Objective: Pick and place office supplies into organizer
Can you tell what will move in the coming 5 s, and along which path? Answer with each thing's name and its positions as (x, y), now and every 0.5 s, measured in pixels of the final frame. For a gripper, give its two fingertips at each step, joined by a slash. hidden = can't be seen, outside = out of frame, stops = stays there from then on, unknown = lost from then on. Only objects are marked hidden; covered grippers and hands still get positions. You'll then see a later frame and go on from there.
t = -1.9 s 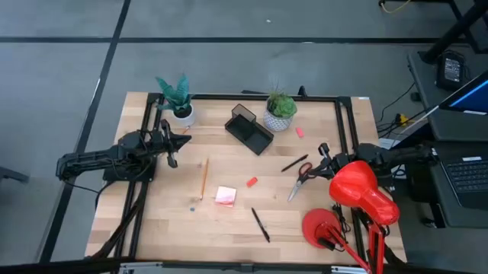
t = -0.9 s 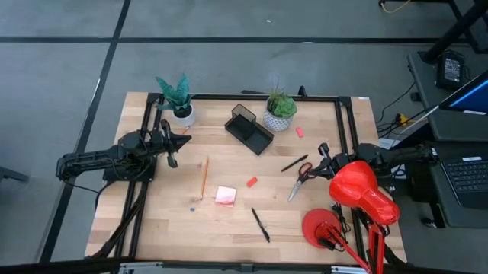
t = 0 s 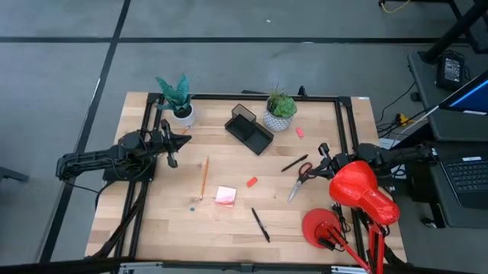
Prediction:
robot's right gripper: (309, 174)/(309, 174) (309, 174)/(309, 174) (309, 174)/(309, 174) (309, 174)/(309, 174) (309, 174)/(309, 174) (309, 174)/(309, 174) (309, 174)/(309, 174) (309, 174)/(309, 174) (309, 174)/(309, 174) (309, 170)/(309, 169) (308, 157)/(308, 157)

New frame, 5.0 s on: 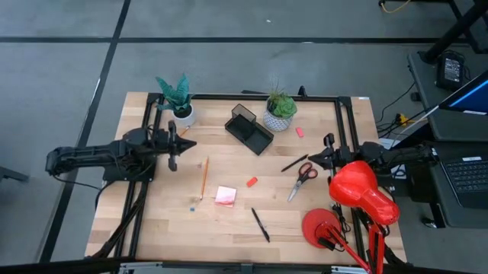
robot's left gripper: (197, 143)/(197, 144) (207, 139)/(207, 139) stops
robot's right gripper: (308, 157)/(308, 157) (306, 144)/(306, 143) (298, 134)/(299, 134) (299, 129)/(300, 129) (297, 134)/(300, 131) (296, 132)/(303, 127) (295, 132)/(302, 128) (297, 133)/(304, 129) (296, 135)/(303, 132) stops

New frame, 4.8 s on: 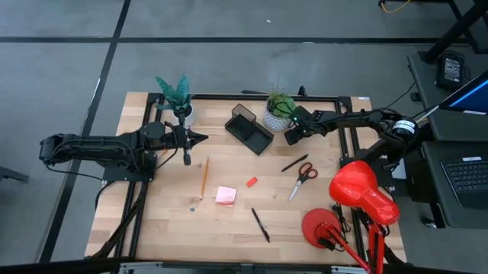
pink eraser: hidden hidden hidden hidden hidden (255, 137) (240, 132) (227, 126) hidden hidden hidden
robot's right gripper: (298, 135)/(300, 134) (298, 135)/(300, 134) (296, 136)/(299, 135) (284, 138)/(286, 136) (267, 140)/(268, 136) (257, 141)/(258, 138) (240, 135)/(242, 131) (230, 125)/(232, 122) (232, 126)/(234, 123) stops

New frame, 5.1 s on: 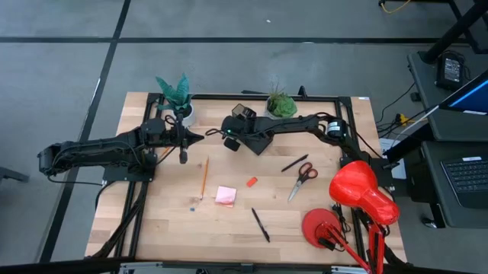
robot's right gripper: (234, 127)/(236, 124) (234, 126)/(236, 123) (235, 126)/(236, 123) (235, 124)/(237, 121) (234, 126)/(238, 120) (230, 128)/(234, 121) (228, 132)/(231, 125) (245, 142)/(245, 142) (256, 144)/(256, 143) stops

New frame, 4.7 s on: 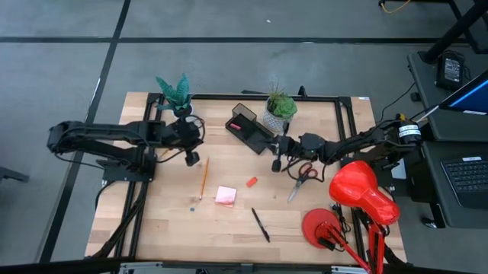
snake plant in white pot: (177, 102) (177, 102) (177, 102) (177, 102) (176, 101) (173, 96) stops
robot's left gripper: (203, 142)/(203, 142) (199, 142)/(200, 143) (181, 135)/(186, 140) (173, 136)/(178, 140) (176, 135)/(181, 139) (175, 137)/(180, 141) (176, 140)/(181, 144) (178, 143)/(182, 146) (180, 145)/(184, 149) (182, 148)/(184, 150) (183, 149)/(183, 150)
robot's right gripper: (258, 141)/(259, 140) (257, 148)/(257, 147) stops

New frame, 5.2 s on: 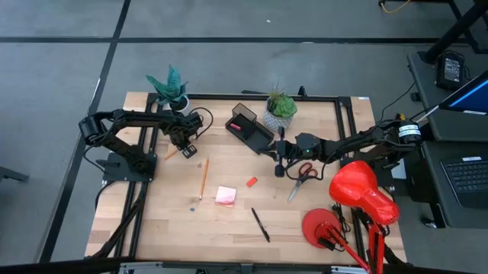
orange pencil: (181, 148) (182, 148) (196, 140) (214, 131) (229, 122) (235, 111) (240, 105) (245, 106) (249, 117) stops
robot's left gripper: (183, 149)/(183, 150) (185, 149)/(185, 150) (191, 145)/(192, 145) (217, 133)/(218, 134) (234, 115)/(235, 116) (238, 104)/(238, 104) (242, 99)/(242, 100) (245, 102)/(245, 102) (244, 101)/(246, 104) (247, 105)/(247, 108) (238, 124)/(238, 126)

